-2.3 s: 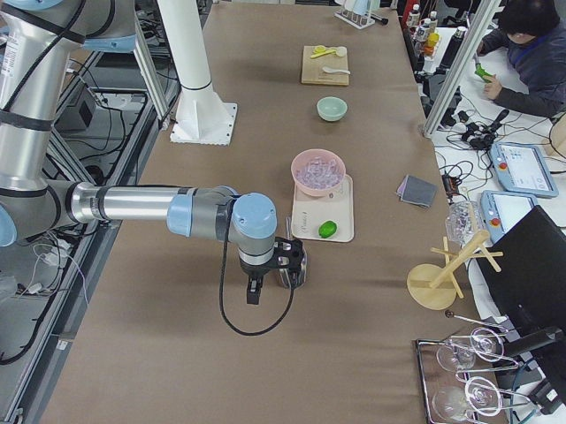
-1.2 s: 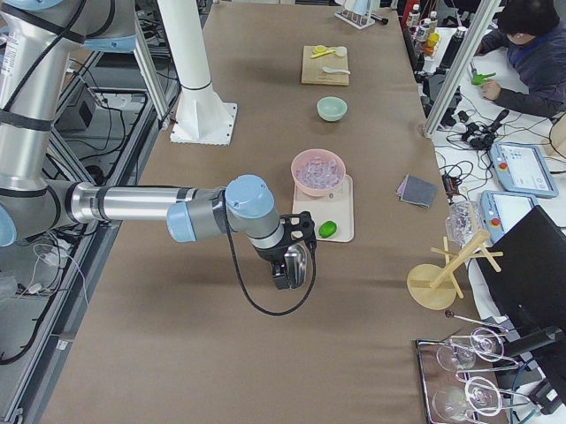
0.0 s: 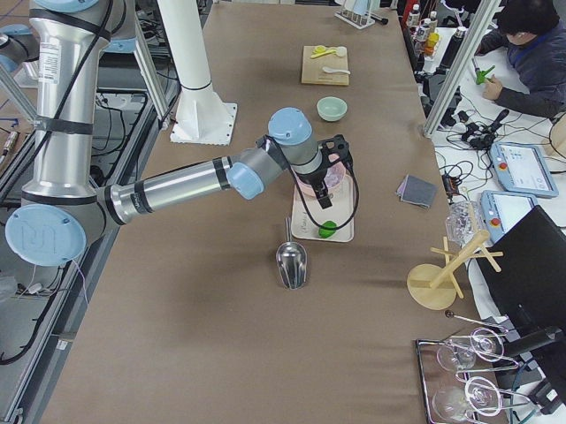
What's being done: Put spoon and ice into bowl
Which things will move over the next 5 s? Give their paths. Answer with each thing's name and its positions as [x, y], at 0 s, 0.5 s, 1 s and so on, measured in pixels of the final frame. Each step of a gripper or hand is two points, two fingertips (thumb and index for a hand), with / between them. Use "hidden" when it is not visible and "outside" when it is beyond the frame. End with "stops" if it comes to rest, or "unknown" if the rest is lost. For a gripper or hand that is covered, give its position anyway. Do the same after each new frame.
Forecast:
white spoon: [335, 71] [335, 71] [335, 71] [335, 71] [335, 71] [335, 71] [336, 72] [335, 78] [331, 93] [333, 101] [337, 104]
robot's left gripper: outside/[327, 1] [341, 21]/[335, 26] [341, 46]/[340, 54] [339, 67]/[337, 75] [338, 71]/[337, 76] [338, 73]/[337, 75] [339, 72]/[339, 72] [335, 85]/[335, 86] [330, 102]/[331, 103] [334, 102]/[334, 102] [334, 98]/[335, 101]
robot's right gripper: [319, 178]/[328, 204] [329, 168]/[334, 189] [332, 151]/[332, 169] [329, 147]/[328, 164] [329, 147]/[327, 164] [328, 146]/[327, 163] [328, 146]/[327, 163] [326, 148]/[326, 165] [324, 145]/[326, 161] stops

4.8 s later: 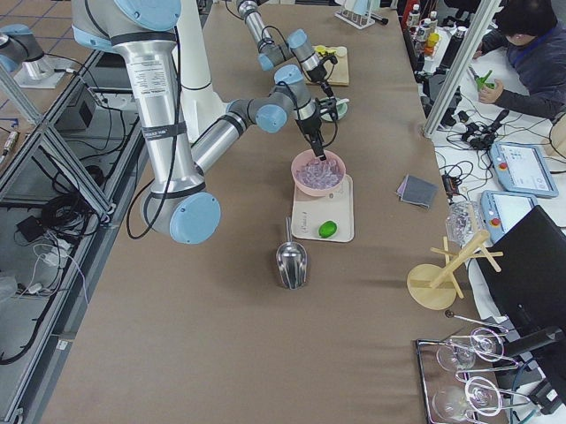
clear ice cube: [306, 176] [306, 176] [306, 176] [306, 176] [306, 176] [306, 176] [309, 172] [314, 165] [319, 147] [323, 127] [327, 112]
hand on the right: [493, 80]/[483, 86] [496, 81]/[485, 85] [499, 76]/[491, 80] [502, 65]/[500, 71] [506, 62]/[506, 69] [511, 60]/[512, 67] stops
robot's left gripper: [335, 101]/[335, 102] [335, 85]/[336, 91] [342, 49]/[338, 55] [341, 39]/[336, 45] [341, 38]/[335, 45] [341, 39]/[335, 45] [341, 39]/[335, 46] [341, 39]/[335, 46] [345, 26]/[339, 32] outside/[341, 5] outside/[326, 1]
robot's right gripper: [322, 143]/[324, 159] [321, 144]/[322, 160] [319, 148]/[318, 164] [315, 157]/[310, 172] [312, 164]/[307, 177] [310, 167]/[306, 178] [310, 170]/[308, 176] [316, 163]/[314, 167] [321, 140]/[320, 144] [325, 121]/[324, 125] [328, 109]/[328, 112]

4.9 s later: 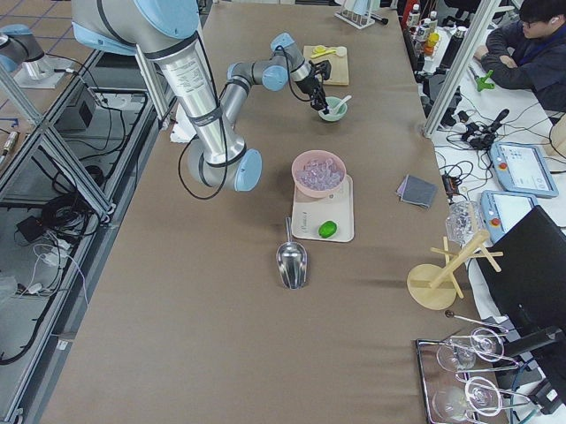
hand on the right: [509, 59]/[511, 68] [510, 43]/[508, 50] [510, 34]/[507, 39] outside outside outside outside outside outside outside outside
robot's left gripper: outside outside/[322, 2] outside/[321, 2] outside/[320, 3] outside/[318, 3] outside/[314, 3] outside/[309, 2] stops
robot's right gripper: [328, 110]/[327, 114] [332, 105]/[331, 108] [329, 107]/[329, 110] [326, 108]/[325, 111] [327, 96]/[325, 108] [338, 94]/[334, 109] [342, 122]/[341, 137] [332, 167]/[338, 184] [297, 226]/[302, 250] [259, 261]/[257, 290] [251, 265]/[247, 295]

